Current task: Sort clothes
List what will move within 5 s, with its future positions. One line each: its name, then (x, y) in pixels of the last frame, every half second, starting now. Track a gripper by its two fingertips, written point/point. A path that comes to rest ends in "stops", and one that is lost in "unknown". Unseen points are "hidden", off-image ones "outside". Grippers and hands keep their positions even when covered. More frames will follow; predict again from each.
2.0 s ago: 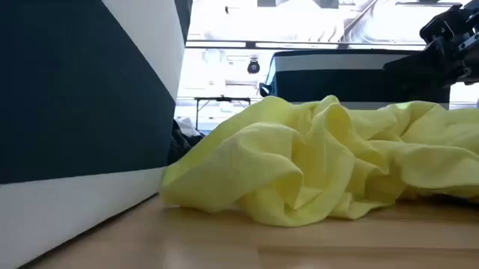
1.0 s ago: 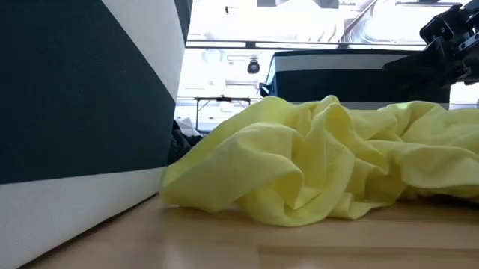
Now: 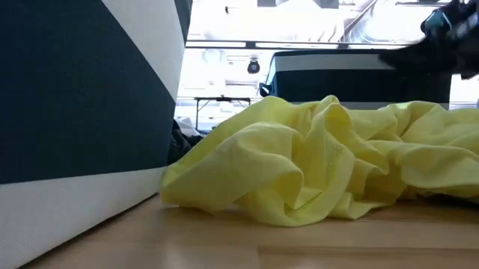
yellow shirt: (337, 161) (337, 161) (337, 161) (337, 161) (348, 145) (359, 130) (350, 48) (310, 16) (406, 29) (379, 53) (351, 76)
right gripper: (377, 56)/(382, 58) (388, 8)/(408, 69) (398, 36)/(408, 45) (376, 52)/(400, 61) outside outside outside outside outside outside (359, 93)/(365, 93)

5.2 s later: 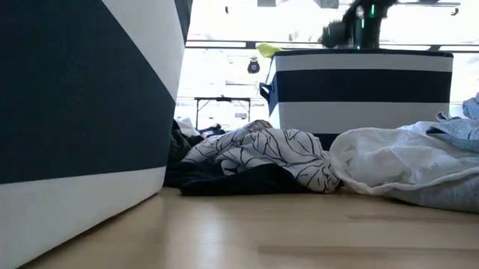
blue-grey garment: (464, 130) (464, 130) (464, 130) (464, 130) (464, 130) (460, 125) (451, 98) (442, 59) (433, 19) (378, 24) (364, 78)
grey sweat garment: (438, 191) (438, 191) (438, 191) (438, 191) (438, 191) (433, 191) (429, 191) (426, 191) stops
right gripper: (359, 93)/(365, 93) (357, 49)/(363, 49) (355, 4)/(360, 4) outside (445, 41)/(478, 66) (461, 61)/(478, 72) outside outside outside outside (363, 46)/(368, 46)

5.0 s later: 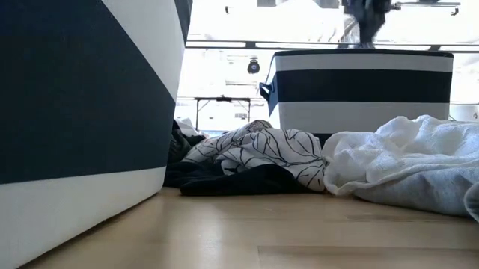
white garment: (404, 151) (404, 151) (404, 151) (404, 151) (403, 150) (385, 111) (342, 54) (335, 24) (368, 31) hidden hidden
grey sweat garment: (423, 191) (423, 191) (423, 191) (423, 191) (420, 191) (416, 185) (417, 178) stops
right gripper: (363, 46)/(368, 46) (359, 86)/(374, 87) (352, 20)/(383, 19) (384, 65)/(419, 79) (399, 127)/(415, 132) (360, 49)/(369, 49) outside outside outside (348, 71)/(355, 72) (342, 33)/(348, 33)

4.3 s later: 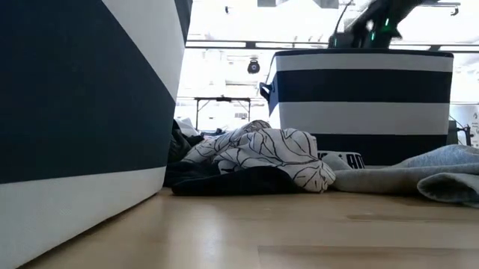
black garment: (176, 147) (176, 147) (176, 147) (176, 147) (176, 147) (177, 146) (178, 144) (180, 109) (183, 52) hidden hidden
right gripper: (350, 86)/(358, 87) (344, 48)/(351, 48) (338, 10)/(343, 9) (327, 8)/(359, 3) (319, 9)/(360, 4) outside outside outside outside outside outside

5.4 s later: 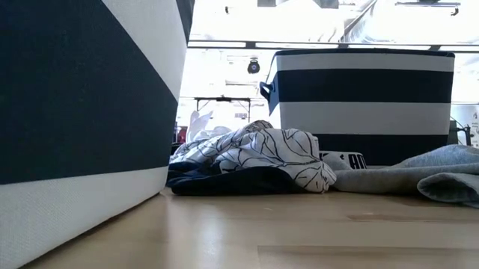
navy underwear with white waistband: (234, 177) (234, 177) (234, 177) (234, 177) (234, 177) (234, 177) (234, 176) (237, 173) (240, 170) (270, 124) (297, 35)
white leaf-patterned cloth: (262, 155) (262, 155) (262, 155) (262, 155) (262, 155) (262, 155) (262, 155) (260, 155) (259, 155) (262, 156) (273, 172)
right gripper: outside outside outside outside outside outside outside outside (294, 131)/(300, 132) (301, 69)/(307, 70) outside

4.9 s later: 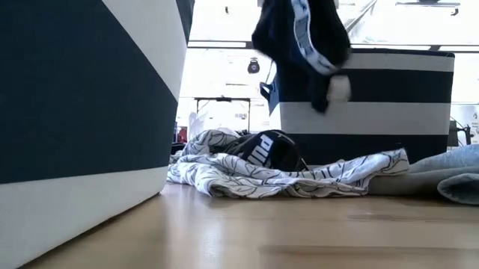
navy underwear with white waistband: (303, 39) (273, 21) (290, 14) (299, 10) hidden hidden hidden hidden hidden hidden hidden

